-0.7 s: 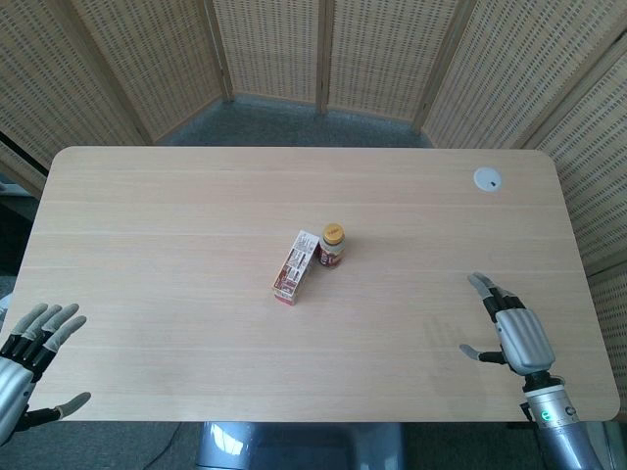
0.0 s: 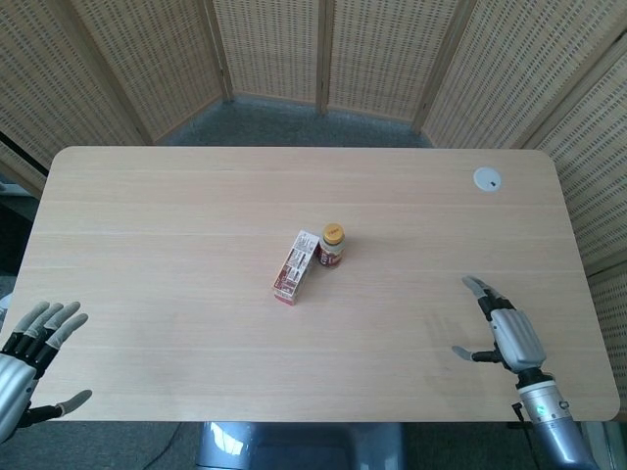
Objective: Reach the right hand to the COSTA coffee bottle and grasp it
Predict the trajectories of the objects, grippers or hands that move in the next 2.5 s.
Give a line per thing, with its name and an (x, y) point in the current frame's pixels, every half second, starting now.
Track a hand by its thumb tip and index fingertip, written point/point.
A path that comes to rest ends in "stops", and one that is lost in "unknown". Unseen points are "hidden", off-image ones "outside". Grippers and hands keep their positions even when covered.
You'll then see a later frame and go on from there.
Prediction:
COSTA coffee bottle with yellow cap: (331, 246) (331, 246) (331, 246) (331, 246) (333, 244) (333, 233)
left robot hand: (91, 393)/(87, 316) (95, 388)/(93, 312) (95, 383)/(93, 308) (94, 379)/(92, 305) (91, 377)/(87, 302) (91, 377)/(87, 302)
right robot hand: (453, 348)/(463, 279) (405, 309)/(413, 245) (361, 279)/(375, 220) (333, 261)/(353, 205) (327, 246)/(347, 212) (326, 229)/(346, 209)

